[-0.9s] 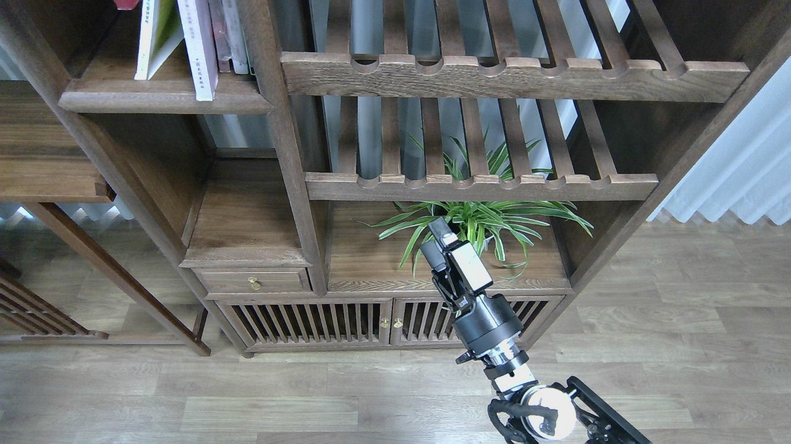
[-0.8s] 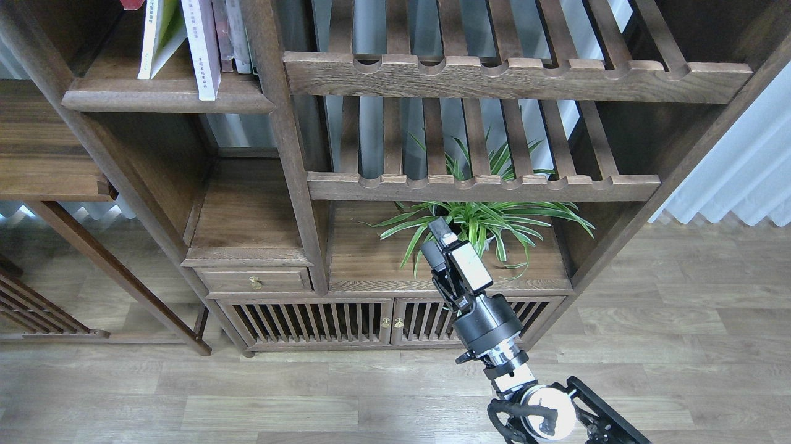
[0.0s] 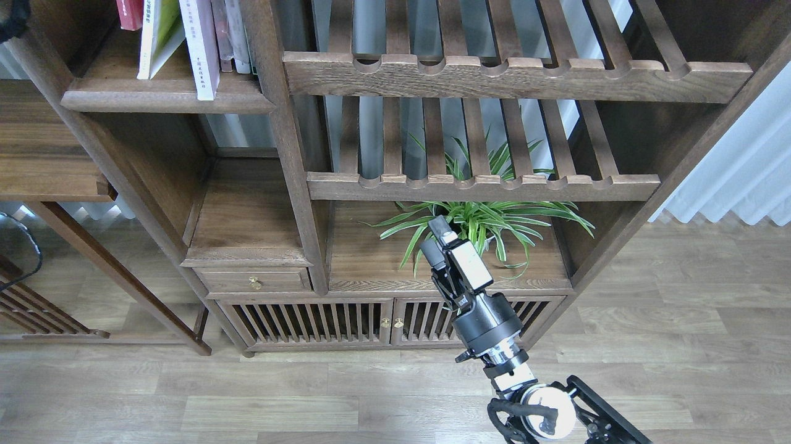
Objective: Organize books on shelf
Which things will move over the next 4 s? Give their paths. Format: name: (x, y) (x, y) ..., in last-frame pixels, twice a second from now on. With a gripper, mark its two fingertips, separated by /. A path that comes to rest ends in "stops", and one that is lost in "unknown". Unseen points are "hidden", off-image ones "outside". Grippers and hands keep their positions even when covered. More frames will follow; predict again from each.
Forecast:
red book: (131, 14) (158, 24) (159, 28) (158, 34) (163, 36) (158, 41) (143, 37) stops
green and white book: (161, 36) (184, 33) (188, 33) (190, 33) (194, 33) (198, 37) (183, 38) stops
robot's left gripper: outside outside outside outside outside outside outside/(141, 6) outside/(158, 33) (170, 48)/(194, 88)
robot's right gripper: (456, 214)/(403, 241) (457, 213)/(404, 239) (459, 210)/(404, 236) (461, 206)/(406, 232) (460, 204)/(406, 230) (465, 202)/(410, 228) (460, 207)/(406, 233) (463, 205)/(409, 230) (472, 206)/(418, 229)

